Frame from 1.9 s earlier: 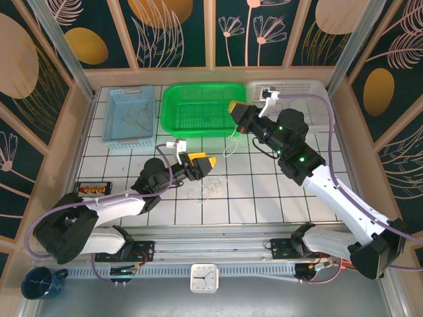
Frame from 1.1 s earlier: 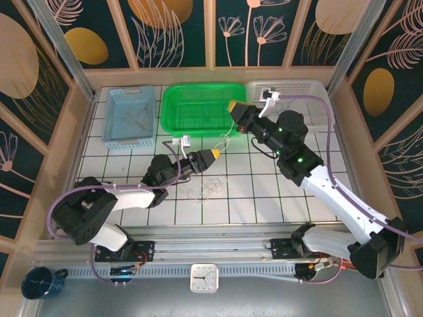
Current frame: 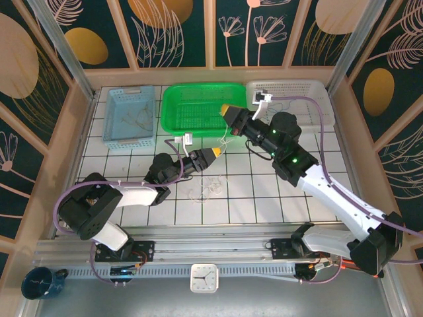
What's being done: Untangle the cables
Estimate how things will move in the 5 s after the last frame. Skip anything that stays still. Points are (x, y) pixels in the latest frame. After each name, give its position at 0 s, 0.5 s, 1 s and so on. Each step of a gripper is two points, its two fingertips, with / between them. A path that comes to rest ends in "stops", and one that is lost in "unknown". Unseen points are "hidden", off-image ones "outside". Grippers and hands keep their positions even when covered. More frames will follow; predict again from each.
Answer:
white cable: (225, 140) (221, 139) (229, 136) (241, 129) (253, 115) (249, 109) (233, 108) (228, 111) stops
robot's left gripper: (217, 150)/(219, 150) (217, 151)/(219, 151) (218, 152)/(218, 152) (217, 156)/(217, 156) (214, 156)/(217, 157) (201, 150)/(213, 151) (186, 143)/(199, 140) (186, 140)/(199, 137) (186, 148)/(201, 143) (193, 167)/(208, 165) (196, 176)/(205, 176)
robot's right gripper: (223, 107)/(223, 107) (221, 108)/(221, 108) (235, 96)/(235, 96) (269, 80)/(270, 80) (262, 80)/(262, 80) (246, 59)/(246, 59) (229, 71)/(229, 71) (213, 87)/(221, 90) (226, 103)/(234, 105) (223, 156)/(233, 156) (223, 174)/(233, 175)

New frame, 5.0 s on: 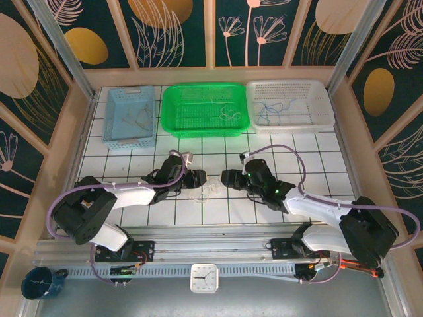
white cable: (214, 186) (214, 186) (214, 186) (218, 177) (223, 164) (223, 154) (223, 143) (212, 133) (217, 118) (221, 113) (220, 123)
robot's left gripper: (196, 176)/(205, 176) (195, 176)/(207, 175) (193, 169)/(210, 167) (191, 162)/(209, 161) (183, 160)/(202, 158) (188, 158)/(206, 158) (200, 144)/(218, 152) (211, 136)/(227, 149) (213, 150)/(219, 154) (204, 143)/(216, 152) (198, 137)/(210, 144)
robot's right gripper: (223, 174)/(233, 175) (224, 181)/(234, 181) (222, 180)/(231, 179) (226, 180)/(226, 180) (233, 148)/(233, 148) (233, 144)/(234, 144) (230, 138)/(230, 138) (216, 132)/(216, 132) (228, 99)/(228, 99) (233, 97)/(233, 97) (231, 110)/(231, 110)

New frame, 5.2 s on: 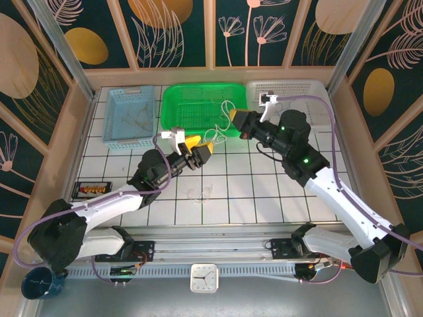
white cable: (219, 127) (222, 131) (218, 130) (222, 131) (226, 136) (241, 133) (234, 136) (220, 137) (222, 130) (224, 118) (224, 103)
robot's left gripper: (200, 137)/(211, 143) (203, 137)/(212, 141) (207, 138)/(211, 140) (208, 138)/(208, 138) (200, 148)/(200, 148) (192, 151)/(198, 153) (204, 131)/(220, 141) (220, 117)/(232, 128) (222, 138)/(225, 140) (222, 145)/(222, 145) (216, 155)/(222, 160)
robot's right gripper: (231, 112)/(232, 112) (229, 115)/(229, 115) (225, 117)/(226, 117) (231, 113)/(231, 113) (277, 98)/(277, 98) (269, 99)/(269, 99) (246, 99)/(246, 99) (221, 112)/(221, 112) (225, 90)/(225, 90) (237, 69)/(237, 69) (240, 50)/(240, 50)

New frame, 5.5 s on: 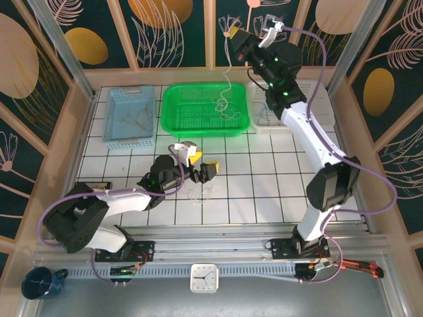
white cable: (224, 89) (217, 106) (217, 119) stops
white cable: (201, 195) (201, 195) (201, 195) (201, 195) (201, 195) (203, 189) (213, 166) (215, 160) (213, 160) (210, 163) (208, 165)
robot's left gripper: (202, 153)/(217, 162) (182, 145)/(200, 149) (180, 145)/(199, 146) (173, 153)/(191, 148) (172, 154)/(189, 148) (173, 156)/(189, 150) (184, 156)/(198, 153) (194, 151)/(201, 149) (194, 150)/(201, 146) (205, 148)/(208, 144) (208, 149)/(210, 145)
robot's right gripper: (232, 30)/(233, 30) (217, 76)/(219, 77) (215, 96)/(226, 99) (207, 157)/(217, 156) (205, 190)/(213, 188) (209, 192)/(209, 192) (224, 156)/(224, 156) (229, 152)/(229, 152) (225, 153)/(225, 153) (221, 155)/(221, 155) (219, 156)/(219, 156)

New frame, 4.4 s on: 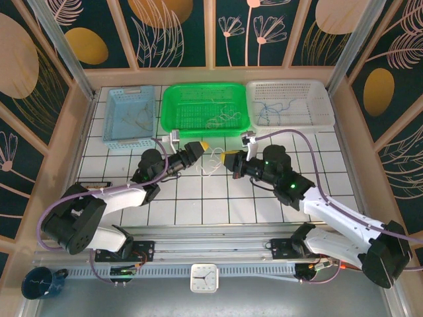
white cable: (211, 163) (209, 164) (213, 162) (229, 153) (236, 149) (241, 145) (227, 130) (212, 108) (212, 85) (210, 94) (222, 117)
robot's left gripper: (203, 149)/(207, 145) (207, 149)/(210, 145) (211, 148)/(211, 146) (207, 145)/(207, 145) (193, 142)/(193, 142) (183, 138)/(183, 138) (191, 108)/(191, 108) (206, 65)/(206, 65) (206, 40)/(206, 40) (207, 50)/(207, 50) (182, 84)/(204, 86)
robot's right gripper: (222, 155)/(222, 155) (219, 156)/(219, 155) (217, 158)/(217, 158) (252, 140)/(252, 140) (288, 143)/(288, 143) (296, 147)/(297, 147) (272, 146)/(273, 147) (259, 135)/(269, 141) (267, 134)/(277, 140) (269, 137)/(281, 142) (269, 135)/(285, 140)

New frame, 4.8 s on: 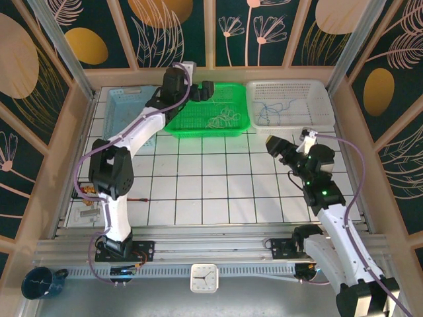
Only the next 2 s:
robot's left gripper: (188, 82)/(209, 84) (151, 100)/(176, 101) (106, 143)/(132, 136) (111, 151)/(135, 146) (113, 146)/(136, 142)
robot's right gripper: (269, 138)/(282, 143) (286, 131)/(306, 140) (293, 142)/(316, 152) (289, 147)/(312, 152) (290, 140)/(312, 144)

